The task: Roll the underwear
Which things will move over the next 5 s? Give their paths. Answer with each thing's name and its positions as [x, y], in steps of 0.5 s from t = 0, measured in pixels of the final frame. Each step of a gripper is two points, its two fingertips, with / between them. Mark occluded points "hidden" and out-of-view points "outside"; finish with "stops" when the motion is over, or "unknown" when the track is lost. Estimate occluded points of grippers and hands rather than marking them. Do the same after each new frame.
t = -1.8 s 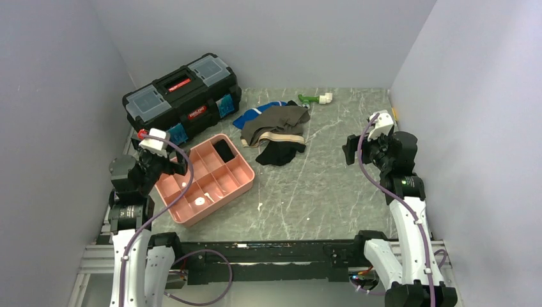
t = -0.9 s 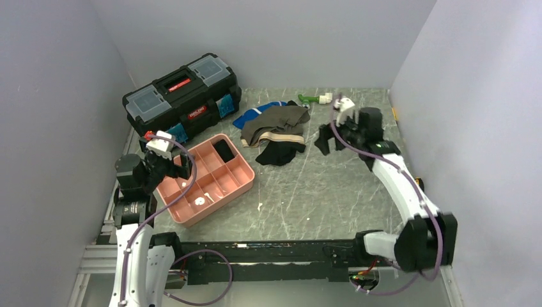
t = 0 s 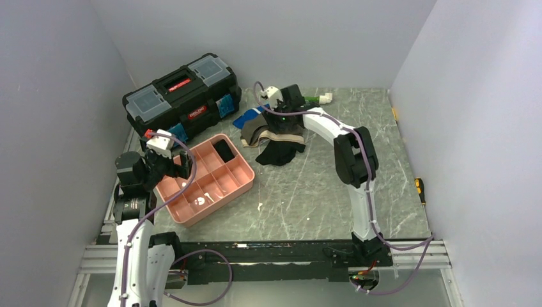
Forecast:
brown underwear with beige waistband: [275, 126] [277, 123] [282, 179] [285, 190] stops
black garment: [284, 140] [284, 140] [284, 140] [284, 140] [284, 140] [278, 132] [272, 121] [270, 116] stops
blue underwear with white trim: [260, 120] [260, 120] [260, 120] [260, 120] [260, 120] [258, 116] [257, 104] [260, 96] stops
pink divided tray: [205, 179] [205, 179] [205, 179] [205, 179] [205, 179] [205, 179] [205, 179] [205, 179] [204, 175] [200, 175] [180, 180]
robot's left gripper: [169, 147]/[193, 156] [172, 148]/[195, 157] [172, 148]/[196, 157] [172, 148]/[196, 157] [172, 149]/[196, 157] [172, 149]/[196, 158] [166, 166]/[185, 183] [201, 182]/[207, 207] [216, 196]/[218, 206] [197, 205]/[197, 205] [176, 213]/[176, 213]
robot's right gripper: [270, 129]/[278, 122] [277, 111]/[278, 111] [289, 152]/[300, 133] [276, 137]/[292, 121] [276, 150]/[289, 136] [277, 153]/[285, 145] [259, 125]/[273, 113] [272, 117]/[290, 104] [301, 140]/[319, 129] [307, 150]/[326, 140] [307, 155]/[325, 145]

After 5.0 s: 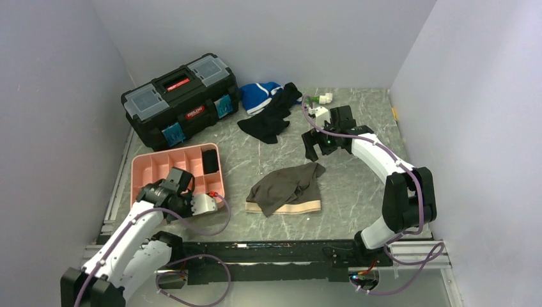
brown underwear with beige waistband: [286, 190] [286, 190] [286, 190] [286, 190] [286, 190] [285, 189] [297, 182] [301, 180] [301, 180] [301, 180] [300, 174]
pink divided tray: [178, 181] [163, 181] [160, 183] [158, 184] [156, 186] stops
robot's left gripper: [174, 214]/[174, 214] [159, 214]/[159, 214] [145, 214]/[145, 218] [139, 190]/[141, 212] [172, 157]/[188, 180] [198, 160]/[211, 182] [244, 167]/[245, 192] [216, 159]/[225, 183] [188, 162]/[204, 183] [189, 165]/[205, 186] [219, 162]/[230, 183]
robot's right gripper: [307, 156]/[324, 145] [307, 160]/[324, 149] [307, 161]/[323, 149] [307, 168]/[322, 155] [314, 200]/[323, 182] [315, 201]/[316, 199] [326, 173]/[336, 162] [297, 200]/[301, 183] [285, 213]/[286, 199] [284, 200]/[284, 200] [288, 149]/[288, 149]

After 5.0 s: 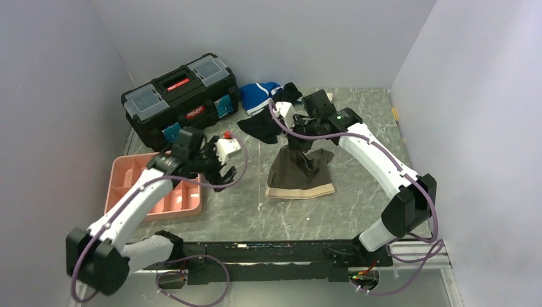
brown underwear with beige waistband: [300, 173] [301, 172] [302, 172] [299, 166] [292, 139] [286, 148] [286, 176] stops
robot's left gripper: [224, 161]/[234, 182] [260, 169]/[269, 183] [262, 169]/[273, 182] [269, 179]/[275, 185] [263, 120]/[263, 120] [255, 197]/[254, 219] [250, 187]/[250, 212] [239, 163]/[251, 177] [257, 165]/[266, 170] [265, 157]/[274, 157] [258, 150]/[271, 152]
robot's right gripper: [289, 148]/[289, 148] [301, 147]/[302, 147] [299, 148]/[299, 148] [298, 147]/[298, 146] [314, 108]/[314, 108] [320, 183]/[327, 164] [314, 180]/[322, 163] [299, 167]/[307, 156] [288, 159]/[297, 153] [293, 147]/[301, 144] [299, 141]/[308, 135]

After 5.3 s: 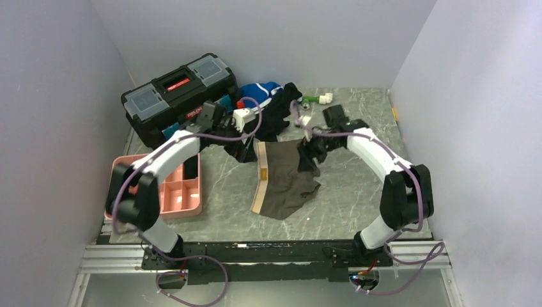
robot's left gripper: [245, 147]/[257, 159] [215, 158]/[229, 177] [214, 158]/[227, 178] [214, 156]/[227, 176] [225, 161]/[235, 181] [257, 198]/[255, 221] [260, 203]/[258, 224] [260, 210]/[256, 231] [259, 208]/[256, 231] [256, 177]/[259, 197] [267, 156]/[274, 161]
robot's right gripper: [298, 170]/[305, 160] [290, 201]/[293, 190] [294, 200]/[294, 200] [310, 220]/[310, 216] [313, 207]/[316, 195] [293, 167]/[298, 160] [290, 161]/[296, 157] [291, 161]/[297, 157] [295, 166]/[301, 159] [301, 177]/[307, 168] [304, 189]/[310, 182]

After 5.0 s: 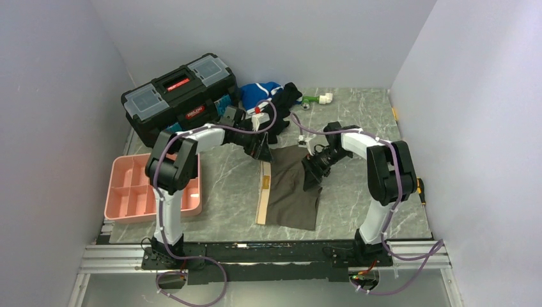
robot's left gripper: [266, 156]/[274, 161] [266, 157]/[276, 159] [263, 154]/[273, 157] [242, 147]/[253, 161] [201, 147]/[218, 163] [199, 154]/[215, 169] [200, 160]/[215, 178] [230, 182]/[234, 206] [260, 201]/[256, 220] [260, 214]/[255, 227] [260, 214]/[257, 223]
robot's right gripper: [304, 189]/[310, 182] [309, 191]/[315, 185] [311, 188]/[318, 179] [308, 216]/[310, 198] [312, 234]/[310, 221] [311, 234]/[310, 226] [310, 228]/[310, 228] [305, 211]/[305, 211] [308, 205]/[308, 205] stops

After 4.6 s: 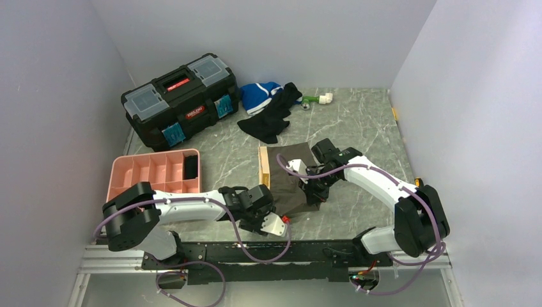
brown underwear with beige waistband: [290, 182] [290, 182] [289, 183] [288, 180] [287, 174] [287, 171] [286, 169] [286, 166] stops
robot's left gripper: [259, 213]/[255, 226] [260, 216]/[258, 223] [259, 219]/[259, 219] [258, 224]/[258, 224] [260, 184]/[260, 184] [256, 162]/[256, 162] [256, 159]/[256, 159] [256, 156]/[256, 156] [254, 152]/[255, 154] stops
robot's right gripper: [308, 203]/[308, 203] [308, 204]/[308, 204] [309, 206]/[309, 206] [312, 208]/[312, 208] [312, 171]/[312, 171] [302, 150]/[302, 150] [302, 147]/[302, 147] [301, 146]/[301, 146] [299, 145]/[300, 143] [299, 149]/[301, 145] [301, 149]/[306, 141]

